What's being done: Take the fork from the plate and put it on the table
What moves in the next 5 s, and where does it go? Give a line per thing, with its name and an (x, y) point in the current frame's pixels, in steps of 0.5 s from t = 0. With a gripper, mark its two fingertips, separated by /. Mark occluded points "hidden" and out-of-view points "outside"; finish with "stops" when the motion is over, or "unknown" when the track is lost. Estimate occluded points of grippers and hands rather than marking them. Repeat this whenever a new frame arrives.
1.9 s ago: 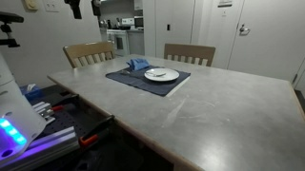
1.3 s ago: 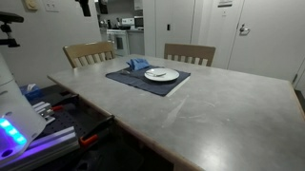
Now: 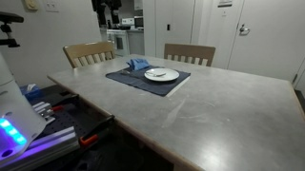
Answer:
gripper: (118, 23)/(105, 24) (123, 24)/(116, 25) (128, 36)/(128, 35) (130, 48)/(135, 44) (129, 55)/(135, 50) (129, 63)/(135, 58) (132, 66)/(137, 61) (133, 66)/(137, 61) (135, 70)/(138, 64) (138, 74)/(141, 68) (138, 76)/(142, 70)

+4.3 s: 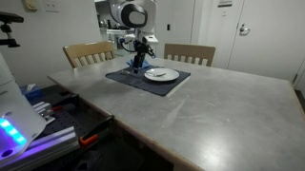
silver fork: (153, 74) (153, 74) (153, 74) (153, 74) (153, 75) (152, 74) (146, 72) (138, 69) (129, 66) stops
gripper: (137, 73)/(140, 68) (138, 75)/(142, 70) (138, 77)/(142, 72) (139, 78)/(141, 73) (140, 77)/(141, 76) (139, 76)/(140, 76) (134, 73)/(135, 72) (125, 66)/(126, 65) (122, 66)/(124, 66) (124, 69)/(125, 68) (124, 69)/(125, 69)

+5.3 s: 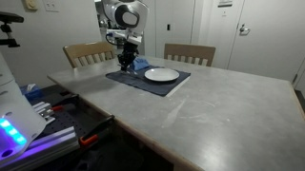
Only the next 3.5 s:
silver fork: (128, 70) (126, 72) (127, 75) (127, 77) stops
gripper: (123, 70)/(124, 70) (121, 73)/(122, 73) (121, 75)/(122, 75) (121, 76)/(123, 75) (120, 76)/(123, 75) (116, 77)/(125, 74) (117, 76)/(128, 73) (116, 71)/(127, 69)

